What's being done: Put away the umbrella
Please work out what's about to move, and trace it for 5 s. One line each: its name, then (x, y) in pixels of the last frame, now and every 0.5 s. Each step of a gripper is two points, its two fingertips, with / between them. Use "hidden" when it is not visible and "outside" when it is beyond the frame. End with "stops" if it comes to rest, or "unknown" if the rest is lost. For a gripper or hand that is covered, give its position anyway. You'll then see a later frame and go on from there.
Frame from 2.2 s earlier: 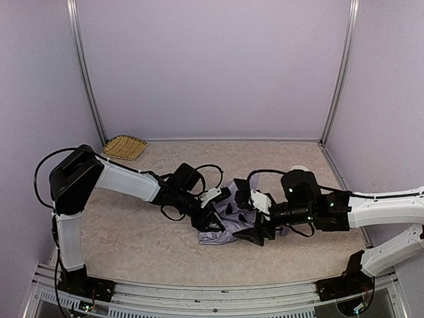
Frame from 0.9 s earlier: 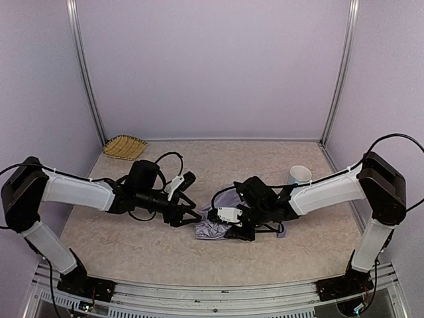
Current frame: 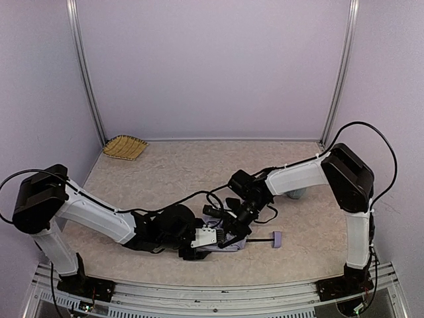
lavender folding umbrella: (231, 233) (236, 220) (238, 217) (236, 216) (223, 212) (215, 210) (222, 212) (236, 215) (241, 217) stops
robot's left gripper: (208, 229)/(209, 251) (214, 232)/(215, 241) (218, 228)/(219, 237) (214, 227)/(216, 236) (201, 223)/(203, 231) (196, 227)/(198, 235) (199, 227)/(201, 234) (218, 230)/(219, 237) stops
robot's right gripper: (221, 248)/(220, 245) (227, 229)/(232, 219) (276, 218)/(294, 215) (267, 217)/(272, 217) (245, 209)/(252, 209) (236, 212)/(247, 212) (236, 212)/(249, 211) (261, 216)/(279, 207) (266, 216)/(286, 197) (241, 235)/(250, 204) (230, 246)/(229, 214)

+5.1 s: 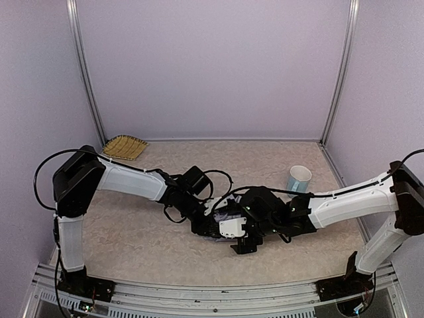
lavender folding umbrella: (241, 219) (239, 218) (234, 218) (231, 220) (233, 223) (234, 225) (234, 224) (232, 222) (233, 220) (238, 219) (247, 217)
robot's left gripper: (218, 233)/(219, 238) (217, 235)/(218, 240) (197, 216)/(201, 229) (203, 210)/(206, 232) (213, 209)/(213, 230) (218, 213)/(218, 234) (217, 212)/(218, 233) (217, 213)/(217, 237) (217, 205)/(217, 227) (220, 208)/(221, 226) (231, 210)/(233, 228)
robot's right gripper: (232, 245)/(230, 214) (233, 240)/(230, 220) (225, 233)/(224, 225) (224, 233)/(224, 228) (227, 230)/(227, 227) (228, 230)/(228, 227) (228, 227)/(228, 225) (227, 222)/(228, 220) (228, 222)/(228, 220) (230, 218)/(233, 214) (245, 208)/(254, 202)

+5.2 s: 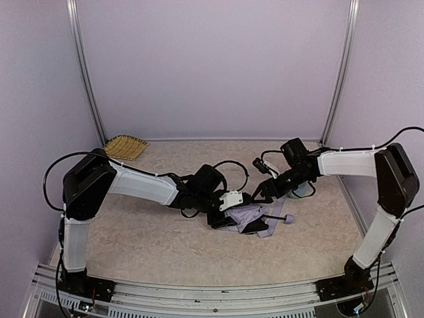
lavender folding umbrella: (250, 217) (250, 218) (250, 214) (234, 178) (226, 153) (229, 143) (233, 135) (237, 120) (242, 138) (252, 178) (255, 203)
robot's left gripper: (231, 211)/(233, 228) (230, 217)/(231, 231) (227, 215)/(230, 222) (203, 188)/(207, 195) (199, 157)/(204, 165) (204, 144)/(209, 154) (209, 140)/(214, 151) (195, 121)/(202, 128) (228, 129)/(233, 140) (222, 185)/(222, 198) (231, 207)/(231, 217)
robot's right gripper: (251, 201)/(261, 195) (258, 191)/(269, 185) (265, 195)/(274, 187) (261, 200)/(265, 188) (254, 192)/(260, 176) (252, 191)/(255, 171) (246, 192)/(245, 185) (227, 207)/(227, 206) (240, 185)/(240, 185) (244, 137)/(244, 136) (242, 160)/(242, 159)

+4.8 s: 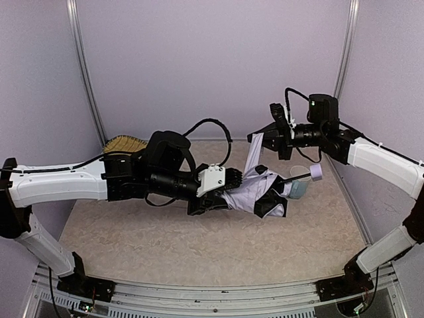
lavender folding umbrella: (262, 191) (243, 223) (236, 233) (235, 234) (235, 235) (236, 235) (238, 236) (236, 236) (229, 234) (226, 232) (224, 228)
robot's left gripper: (234, 197)/(233, 209) (222, 222)/(222, 230) (216, 233)/(217, 239) (215, 230)/(216, 241) (214, 212)/(214, 233) (220, 223)/(219, 245) (219, 233)/(219, 241) (217, 231)/(217, 240) (212, 229)/(212, 237) (210, 227)/(209, 235) (209, 222)/(209, 231)
robot's right gripper: (250, 137)/(250, 136) (233, 204)/(233, 203) (222, 228)/(222, 228) (217, 230)/(217, 230) (218, 230)/(218, 230) (220, 233)/(220, 230) (220, 248)/(220, 237) (229, 273)/(228, 252) (240, 234)/(247, 202) (231, 240)/(231, 211) (223, 233)/(221, 219)

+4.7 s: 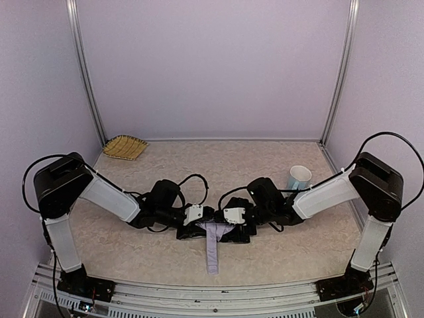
lavender folding umbrella: (225, 231) (223, 228) (224, 222) (225, 215) (225, 213) (227, 206) (231, 191) (235, 177) (238, 181) (234, 194) (230, 215)
robot's left gripper: (210, 226)/(210, 234) (209, 223)/(209, 231) (200, 206)/(205, 227) (201, 215)/(206, 222) (207, 219)/(212, 225) (210, 219)/(210, 219) (214, 220)/(214, 220) (218, 209)/(218, 210) (227, 210)/(227, 211) (224, 212)/(224, 213) (227, 192)/(227, 193)
robot's right gripper: (225, 239)/(223, 211) (223, 232)/(222, 222) (228, 226)/(228, 217) (230, 219)/(231, 209) (228, 217)/(230, 208) (231, 212)/(233, 203) (232, 194)/(235, 186) (238, 182)/(240, 174) (239, 204)/(240, 194) (239, 209)/(239, 197) (235, 217)/(234, 205)

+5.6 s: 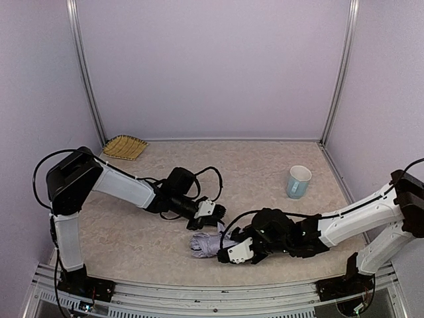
lavender folding umbrella: (225, 244) (225, 250) (225, 256) (229, 252) (230, 248) (232, 245) (236, 243) (235, 242) (235, 241) (236, 238) (237, 235)
robot's left gripper: (222, 223)/(222, 223) (217, 221)/(217, 224) (202, 183)/(206, 196) (208, 244)/(210, 267) (213, 246)/(213, 259) (214, 244)/(215, 256) (221, 243)/(221, 254) (222, 242)/(222, 250) (222, 242)/(221, 250) (215, 233)/(215, 245) (191, 213)/(194, 229)
robot's right gripper: (233, 251)/(231, 242) (233, 254)/(231, 246) (233, 261)/(230, 253) (233, 260)/(230, 252) (232, 258)/(230, 252) (239, 262)/(234, 238) (251, 255)/(249, 226) (244, 258)/(237, 226) (234, 253)/(229, 233) (228, 242)/(226, 235) (234, 230)/(233, 223)

